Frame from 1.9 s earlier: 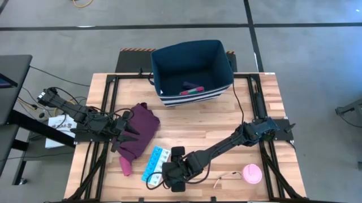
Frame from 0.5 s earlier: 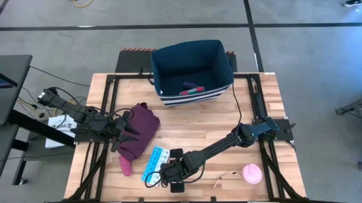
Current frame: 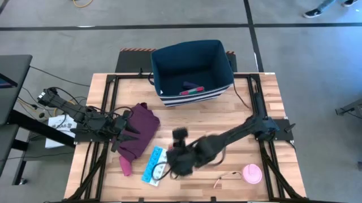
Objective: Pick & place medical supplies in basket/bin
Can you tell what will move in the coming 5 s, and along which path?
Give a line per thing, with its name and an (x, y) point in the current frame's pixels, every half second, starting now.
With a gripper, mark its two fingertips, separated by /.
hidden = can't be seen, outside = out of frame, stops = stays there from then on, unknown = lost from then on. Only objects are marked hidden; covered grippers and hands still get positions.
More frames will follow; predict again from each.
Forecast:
small reddish tube: (171, 148) hidden hidden hidden (167, 91) (171, 91) stops
white gauze roll: hidden hidden (192, 159) (192, 159) (192, 159) hidden (192, 159) hidden (191, 159) hidden (178, 70)
left gripper: (140, 133)/(139, 139) (141, 129)/(140, 135) (141, 127)/(140, 133) (141, 126)/(140, 132) (141, 126)/(140, 131) (141, 126)/(141, 132) (141, 128)/(141, 133) (141, 129)/(140, 135) (141, 129)/(140, 135) (141, 126)/(140, 132) (141, 125)/(141, 131)
right gripper: (170, 148)/(171, 154) (176, 99)/(177, 104) (178, 69)/(180, 74) (178, 67)/(178, 75) (182, 77)/(184, 87) (180, 124)/(183, 135) (181, 155)/(184, 167) (185, 155)/(188, 167) (187, 156)/(190, 164) (179, 111)/(180, 117) (176, 76)/(177, 82)

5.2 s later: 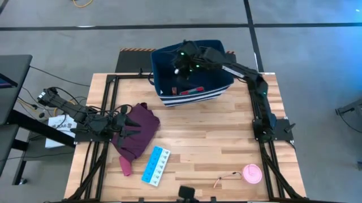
white gauze roll: (178, 70) (174, 84) stops
pink bandage roll: (126, 166) (126, 166) (126, 166) (127, 166) (130, 167) (135, 169) (138, 170) (138, 170) (139, 170) (140, 170) (149, 148)
blue and white pill organizer: (156, 166) (156, 166) (156, 166) (156, 166) (156, 166) (156, 166) (156, 166) (156, 166) (160, 165) (171, 161) (174, 161)
left gripper: (141, 126)/(141, 132) (140, 132)/(139, 138) (136, 148)/(133, 153) (132, 158)/(125, 163) (130, 162)/(122, 166) (135, 152)/(131, 156) (143, 147)/(137, 154) (148, 151)/(139, 162) (148, 159)/(139, 171) (145, 163)/(139, 174) (150, 143)/(147, 154)
right gripper: (176, 68)/(179, 73) (174, 75)/(175, 85) (171, 65)/(172, 76) (171, 77)/(171, 89) (169, 88)/(169, 100) (170, 91)/(169, 103) (172, 97)/(171, 108) (174, 101)/(173, 111) (175, 103)/(174, 113) (176, 105)/(176, 116) (179, 108)/(178, 119)

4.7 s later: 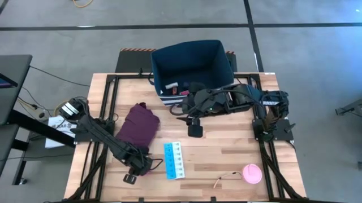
pink bandage roll: (141, 170) (155, 134) (166, 113) (176, 92) (192, 79) (206, 80) stops
left gripper: (144, 164)/(139, 174) (153, 129)/(152, 140) (161, 109)/(162, 119) (169, 89)/(172, 98) (169, 76)/(173, 85) (152, 78)/(153, 90) (136, 108)/(135, 119) (145, 138)/(143, 147) (158, 154)/(156, 163) (165, 160)/(163, 166) (168, 163)/(168, 166)
right gripper: (177, 108)/(176, 118) (180, 109)/(179, 119) (182, 109)/(181, 119) (184, 109)/(183, 119) (185, 115)/(184, 126) (181, 134)/(181, 146) (174, 152)/(174, 164) (179, 156)/(171, 168) (180, 159)/(171, 170) (184, 162)/(178, 169) (190, 161)/(186, 166)

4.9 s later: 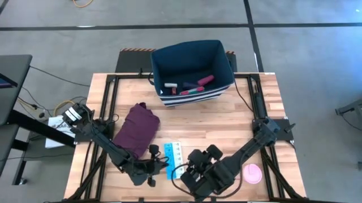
right gripper: (188, 164)/(184, 169) (197, 151)/(193, 156) (206, 137)/(202, 143) (193, 152)/(191, 158) (186, 158)/(185, 163) (182, 157)/(183, 162) (178, 156)/(180, 160) (172, 158)/(176, 161) (170, 159)/(174, 161) stops

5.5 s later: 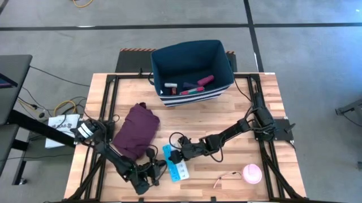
blue and white pill organizer: (175, 162) (175, 153) (179, 129) (199, 69) (189, 67) (181, 75) (177, 79) (175, 82) (172, 86) stops
left gripper: (167, 161)/(167, 164) (154, 144)/(153, 147) (137, 123)/(135, 126) (126, 103)/(124, 105) (125, 102)/(124, 105) (125, 101)/(123, 103) (125, 102)/(124, 104) (125, 102)/(124, 105) (126, 103)/(125, 105) (129, 113)/(129, 115) (136, 125)/(135, 127)
right gripper: (168, 158)/(172, 161) (168, 150)/(171, 152) (173, 127)/(176, 129) (193, 65)/(196, 70) (185, 62)/(188, 68) (177, 70)/(182, 72) (181, 90)/(185, 95) (187, 113)/(190, 121) (194, 136)/(195, 148) (204, 166)/(206, 178) (211, 177)/(215, 188)

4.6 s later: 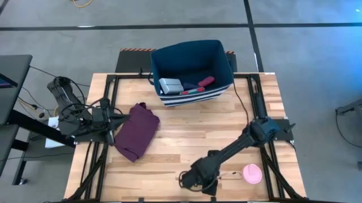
round pink case with strap: (251, 174) (251, 174) (251, 174) (251, 174) (251, 174) (251, 174) (249, 174) (235, 173) (206, 162) (199, 134) (191, 106)
left gripper: (130, 116)/(130, 118) (137, 127)/(137, 129) (140, 131)/(139, 133) (140, 131)/(139, 133) (140, 131)/(139, 133) (140, 132)/(139, 133) (140, 133)/(139, 134) (140, 133)/(139, 134) (139, 131)/(139, 133) (136, 125)/(136, 127) (133, 118)/(133, 120)
right gripper: (206, 172)/(209, 184) (213, 179)/(217, 189) (215, 178)/(220, 188) (214, 179)/(220, 186) (214, 180)/(218, 184) (215, 181)/(217, 184) (212, 181)/(214, 183) (197, 173)/(198, 175) (187, 148)/(188, 151) (183, 119)/(184, 124) (179, 91)/(181, 97)

